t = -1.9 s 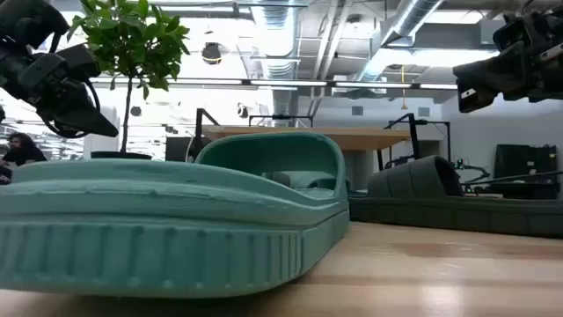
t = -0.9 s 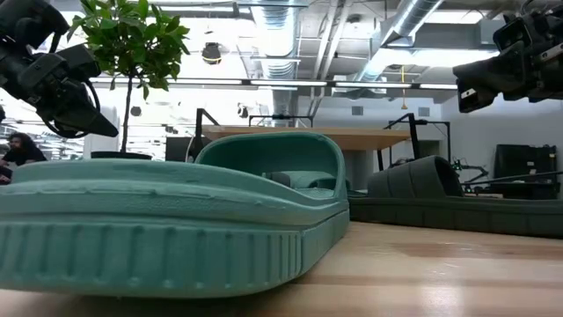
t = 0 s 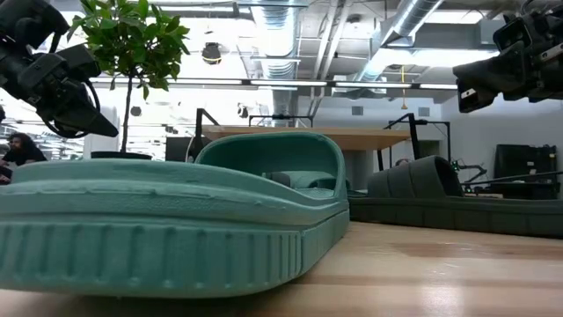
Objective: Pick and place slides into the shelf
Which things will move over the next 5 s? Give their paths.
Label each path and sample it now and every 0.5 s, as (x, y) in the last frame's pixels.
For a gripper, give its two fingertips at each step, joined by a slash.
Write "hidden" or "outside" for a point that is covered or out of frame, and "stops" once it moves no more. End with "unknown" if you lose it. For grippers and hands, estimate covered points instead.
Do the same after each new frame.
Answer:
robot's left gripper: (117, 135)/(117, 135) (117, 135)/(117, 135) (117, 135)/(117, 135) (117, 135)/(117, 135) (117, 135)/(117, 135) (117, 135)/(117, 135) (117, 135)/(117, 135) (117, 135)/(117, 135) (120, 137)/(120, 137) (121, 136)/(121, 136) (115, 120)/(115, 120)

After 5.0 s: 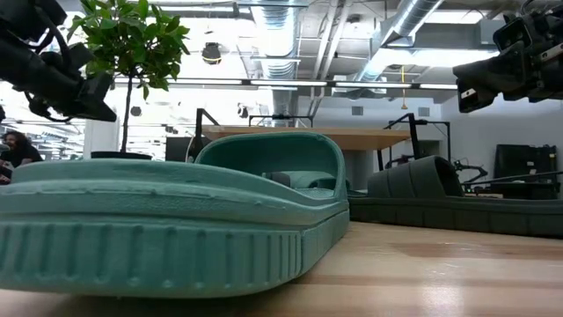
robot's left gripper: (115, 120)/(115, 120) (134, 110)/(134, 110) (145, 34)/(145, 34) (149, 47)/(149, 47) (134, 15)/(134, 15) (118, 30)/(118, 30) outside (156, 32)/(156, 32) (146, 100)/(146, 100) (126, 127)/(126, 127) (141, 114)/(140, 114)

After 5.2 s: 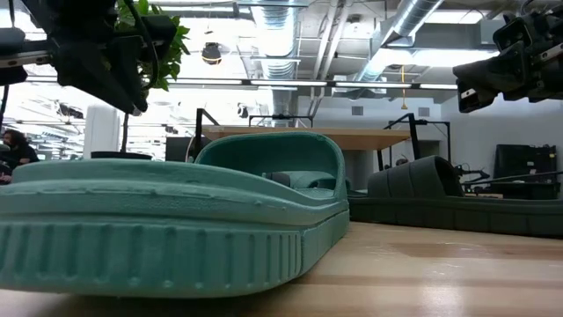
black slide sandal: (224, 194) (224, 194) (224, 194) (224, 194) (223, 194) (222, 194) (222, 193) (218, 190) (201, 181) (204, 102) (245, 7)
robot's left gripper: (148, 112)/(139, 115) (149, 124)/(116, 139) (159, 172)/(129, 188) (155, 188)/(125, 203) (158, 196)/(126, 210) (156, 204)/(124, 216) (131, 229)/(124, 232) (125, 219)/(119, 222) (91, 190)/(85, 192) (122, 96)/(118, 97) (216, 11)/(216, 12)

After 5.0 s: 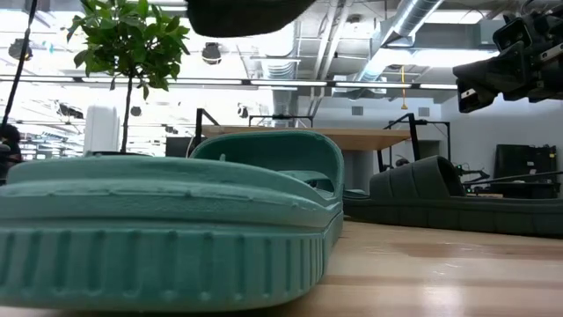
black slide sandal: (245, 7) (255, 24) (248, 55) (239, 85) (231, 91) (233, 100) stops
robot's left gripper: (216, 11)/(216, 12) (253, 18)/(254, 18) (242, 39)/(242, 39) (231, 70)/(232, 70) (228, 81)/(228, 82) (230, 91)/(230, 91) stops

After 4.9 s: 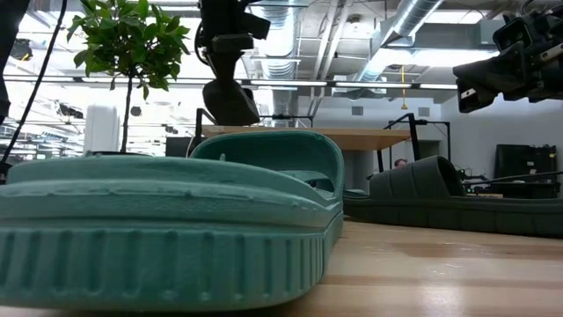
black slide sandal: (231, 103) (233, 112) (229, 116) stops
robot's left gripper: (228, 92)/(228, 93) (230, 105)/(230, 106) (225, 115)/(226, 115) (220, 114)/(221, 115) (219, 115)/(220, 117) (222, 115)/(223, 118) (223, 115)/(223, 118) (223, 115)/(223, 118) (223, 116)/(223, 119) (216, 113)/(217, 120) (220, 99)/(222, 106)

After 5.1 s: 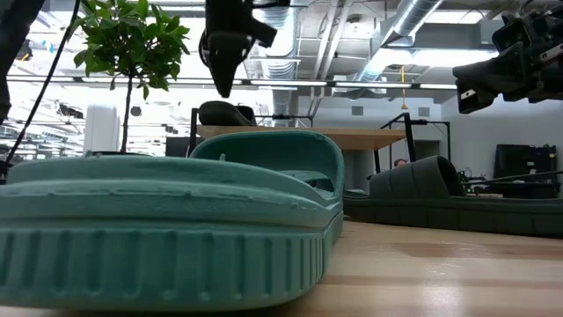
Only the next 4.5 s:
robot's left gripper: (220, 95)/(223, 101) (231, 74)/(244, 75) (250, 43)/(270, 50) (244, 28)/(268, 35) (264, 24)/(288, 23) outside (222, 12)/outside (201, 72)/(198, 59) (198, 81)/(195, 70) (192, 97)/(188, 88)

